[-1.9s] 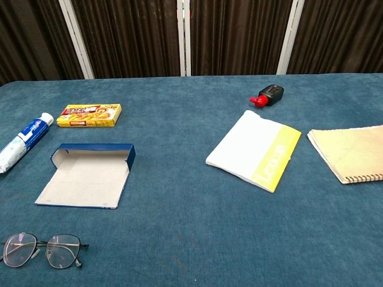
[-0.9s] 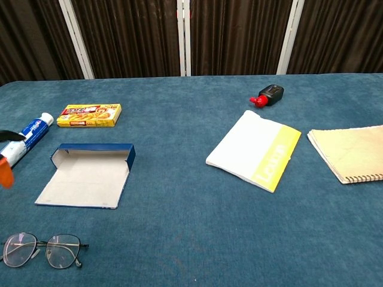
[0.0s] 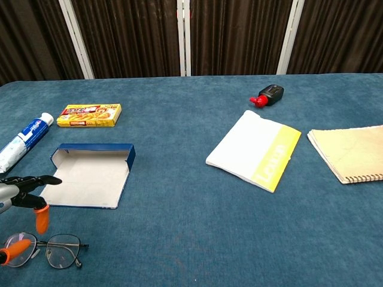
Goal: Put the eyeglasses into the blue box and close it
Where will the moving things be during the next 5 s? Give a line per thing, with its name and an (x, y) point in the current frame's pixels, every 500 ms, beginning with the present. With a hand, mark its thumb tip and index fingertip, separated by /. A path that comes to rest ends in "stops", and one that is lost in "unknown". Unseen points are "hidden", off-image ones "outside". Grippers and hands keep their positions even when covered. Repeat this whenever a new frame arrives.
black-rimmed eyeglasses: (42, 250) (42, 250) (39, 250) (58, 202) (79, 170) (83, 159) (89, 162) (91, 163) (92, 163) (98, 160) (98, 159)
left robot hand: (29, 242)/(42, 232) (39, 245)/(49, 238) (38, 245)/(43, 241) (54, 198)/(57, 195) (75, 167)/(78, 164) (81, 156)/(85, 152) (77, 159)/(94, 118) (80, 162)/(102, 111) (88, 166)/(111, 118) (99, 161)/(120, 114) (96, 153)/(115, 106)

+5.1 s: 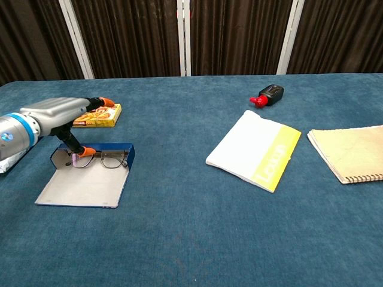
black-rimmed eyeglasses: (98, 159) (98, 159) (98, 159) (98, 159) (98, 159) (98, 159) (98, 158) (101, 152) (100, 154) (93, 164) (76, 179)
blue glasses box: (88, 174) (88, 174) (88, 174) (88, 174) (88, 174) (88, 174) (89, 171) (93, 161) (94, 159) (87, 166) (71, 177)
left robot hand: (95, 151)/(114, 105) (68, 157)/(95, 100) (58, 194)/(92, 143) (71, 205)/(100, 159) (74, 207)/(102, 163) (76, 209)/(103, 166) (77, 204)/(101, 168) (78, 183)/(101, 163) (84, 167)/(101, 153) (73, 168)/(80, 163) (45, 168)/(53, 168)

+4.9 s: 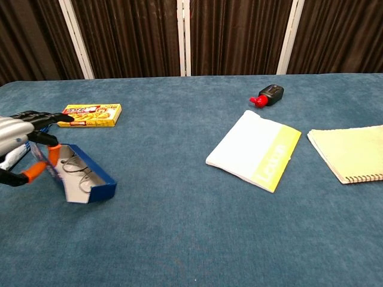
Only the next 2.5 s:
black-rimmed eyeglasses: (78, 173) (71, 200) hidden hidden hidden hidden
blue glasses box: (73, 173) (62, 195) (71, 196) stops
left robot hand: (45, 164)/(53, 165) (45, 184)/(57, 181) (64, 183)/(74, 178) (59, 193)/(95, 132) (56, 215)/(99, 158) (62, 210)/(87, 184)

